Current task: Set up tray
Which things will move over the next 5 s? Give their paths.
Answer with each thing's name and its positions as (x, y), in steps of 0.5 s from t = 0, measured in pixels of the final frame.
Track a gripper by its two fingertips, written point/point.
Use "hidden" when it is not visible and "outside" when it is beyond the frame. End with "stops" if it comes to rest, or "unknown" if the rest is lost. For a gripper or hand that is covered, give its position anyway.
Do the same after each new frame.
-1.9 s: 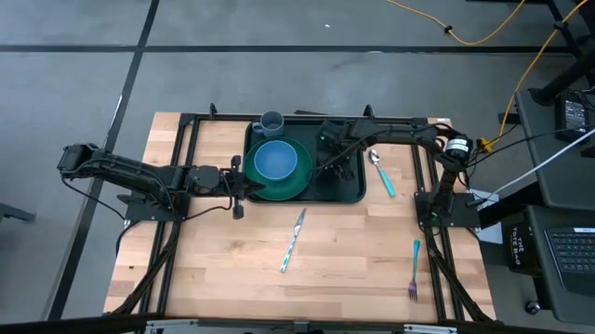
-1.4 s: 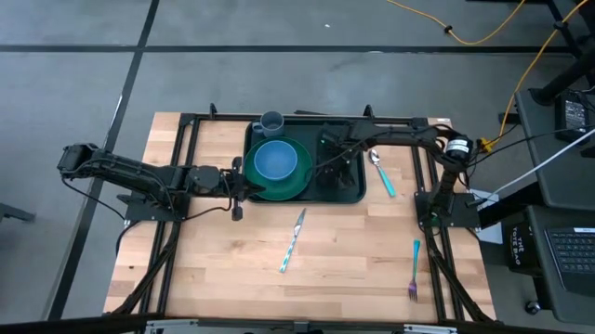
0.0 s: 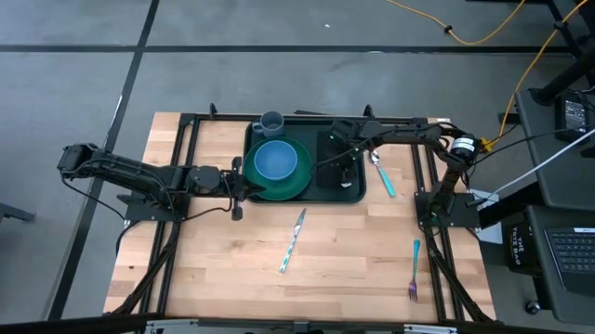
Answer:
robot's right gripper: (339, 172)/(338, 164) (344, 178)/(343, 170) (347, 158)/(348, 150) (356, 163)/(356, 163) (359, 191)/(359, 190) (367, 210)/(367, 210) (392, 241)/(392, 241) (418, 260)/(418, 260) (424, 272)/(424, 272) (423, 273)/(423, 272) (426, 269)/(425, 263)

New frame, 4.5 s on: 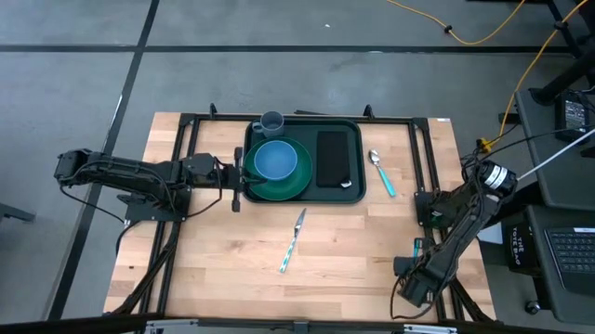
iridescent fork: (415, 271) (415, 271) (415, 271) (415, 271) (415, 271) (412, 270) (409, 269) (397, 262) (387, 255) (385, 253) (381, 249)
robot's right gripper: (423, 273)/(423, 272) (426, 269)/(425, 263) (423, 267)/(416, 257) (421, 268)/(414, 259) (420, 266)/(413, 257) (415, 264)/(412, 259) (412, 262)/(411, 259) (394, 259)/(393, 256) (379, 255)/(379, 252) (378, 255)/(378, 254) (374, 250)/(374, 250)

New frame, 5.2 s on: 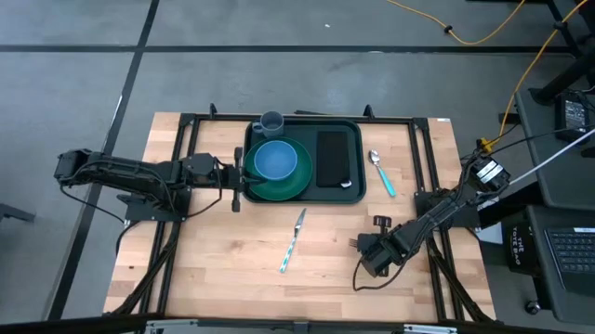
iridescent fork: (378, 247) (371, 227) (357, 206) (344, 186) (338, 172) (335, 161) (334, 157) (334, 153) (332, 149) (332, 153) (332, 156)
robot's left gripper: (268, 181)/(268, 181) (268, 180)/(268, 180) (269, 181)/(269, 181) (268, 177)/(268, 177) (257, 164)/(257, 164) (243, 158)/(243, 158) stops
robot's right gripper: (371, 247)/(371, 247) (361, 228)/(361, 228) (349, 207)/(349, 207) (328, 185)/(328, 185) (320, 167)/(320, 167) (323, 149)/(323, 149) (334, 142)/(334, 142) (333, 142)/(333, 142) (331, 141)/(331, 141) (331, 148)/(331, 148) (333, 151)/(333, 151)

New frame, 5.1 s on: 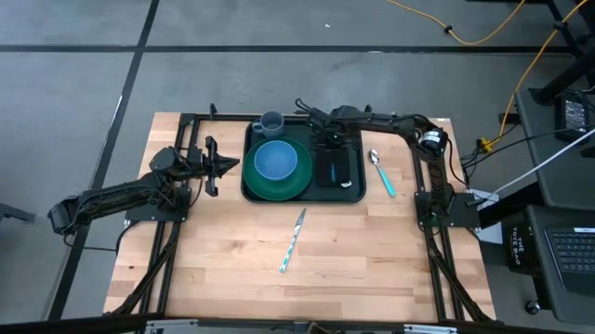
robot's right gripper: (332, 152)/(333, 152) (332, 152)/(333, 152) (334, 153)/(334, 153) (332, 154)/(332, 154) (331, 155)/(333, 155) (332, 155)/(333, 155) (332, 155)/(333, 155) (330, 154)/(334, 154) (338, 150)/(343, 149) (347, 142)/(351, 140) (366, 163)/(371, 161)

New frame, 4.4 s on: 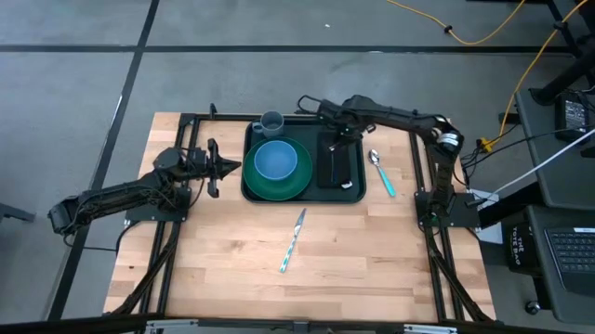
robot's right gripper: (345, 146)/(349, 143) (361, 158)/(365, 156) (380, 177)/(384, 174) (382, 180)/(387, 177) (380, 175)/(389, 170) (378, 175)/(387, 170) (378, 177)/(387, 172) (375, 176)/(383, 170) (376, 176)/(383, 171) (376, 174)/(378, 173) (375, 168)/(377, 167)

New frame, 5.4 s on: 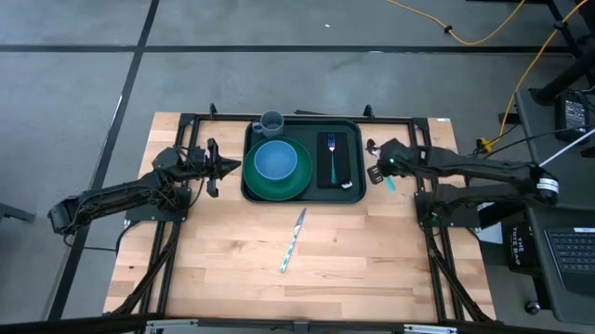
spoon with turquoise handle: (381, 166) (373, 178) (362, 189) (342, 181) (321, 173) (317, 165) (324, 157) stops
robot's right gripper: (377, 165)/(379, 164) (370, 177)/(372, 176) (358, 188)/(359, 187) (337, 186)/(339, 184) (323, 167)/(325, 165) (324, 152)/(326, 152) (325, 146)/(328, 146) (321, 153)/(324, 153) stops

